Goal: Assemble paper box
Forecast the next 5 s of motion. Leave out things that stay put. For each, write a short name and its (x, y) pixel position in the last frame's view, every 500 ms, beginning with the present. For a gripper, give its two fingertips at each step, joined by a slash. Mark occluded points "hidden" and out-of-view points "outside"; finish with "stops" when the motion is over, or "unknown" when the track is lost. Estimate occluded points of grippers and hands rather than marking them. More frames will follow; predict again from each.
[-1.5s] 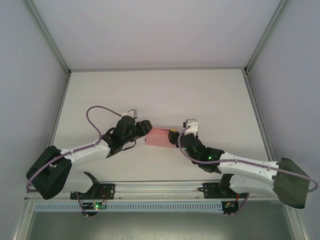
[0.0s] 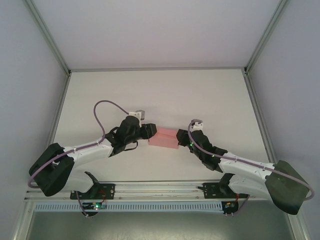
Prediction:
pink paper box: (164, 138) (164, 138) (164, 138) (166, 136) (167, 134) (166, 136) (166, 136) (167, 134) (169, 127) stops
robot's left gripper: (151, 127)/(157, 127) (145, 129)/(154, 125) (147, 131)/(153, 128) (153, 126)/(154, 126) (154, 124)/(158, 124) (147, 119)/(161, 119) (124, 105)/(141, 101) (110, 113)/(128, 108) (109, 115)/(127, 111) (107, 117)/(125, 112) (106, 117)/(124, 113)
robot's right gripper: (179, 131)/(181, 131) (179, 130)/(180, 130) (179, 130)/(180, 130) (181, 129)/(181, 129) (182, 129)/(183, 129) (180, 127)/(191, 126) (164, 133)/(172, 116) (162, 138)/(164, 124) (165, 131)/(166, 122) (162, 117)/(161, 112) (158, 128)/(158, 125)

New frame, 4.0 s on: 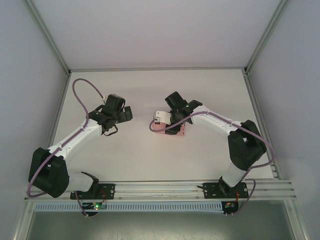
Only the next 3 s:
robot's left gripper: (109, 115)/(127, 111) (107, 117)/(124, 113) (106, 117)/(124, 113) (105, 118)/(123, 113) (89, 117)/(107, 111) (88, 117)/(106, 113) (94, 113)/(111, 111)
robot's right gripper: (165, 130)/(166, 121) (162, 117)/(161, 112) (158, 128)/(158, 125) (160, 140)/(160, 137) (209, 107)/(229, 105) (207, 114)/(224, 114) (208, 109)/(225, 108)

